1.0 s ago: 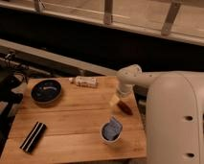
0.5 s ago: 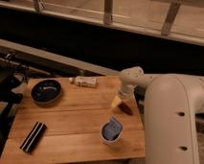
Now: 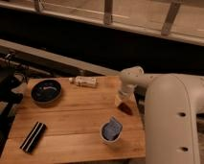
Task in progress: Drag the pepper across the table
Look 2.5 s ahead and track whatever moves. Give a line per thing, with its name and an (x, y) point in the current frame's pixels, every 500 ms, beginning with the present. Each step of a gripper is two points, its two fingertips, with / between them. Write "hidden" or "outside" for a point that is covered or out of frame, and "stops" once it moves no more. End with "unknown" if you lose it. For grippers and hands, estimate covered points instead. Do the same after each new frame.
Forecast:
dark red pepper: (125, 108) (126, 108) (130, 109) (132, 110) (134, 111) (138, 112)
robot's right gripper: (115, 106)/(125, 99) (118, 103)/(122, 101) (124, 104)/(125, 103) (128, 105)/(128, 104) (129, 105)/(130, 104) (132, 105)/(133, 105)

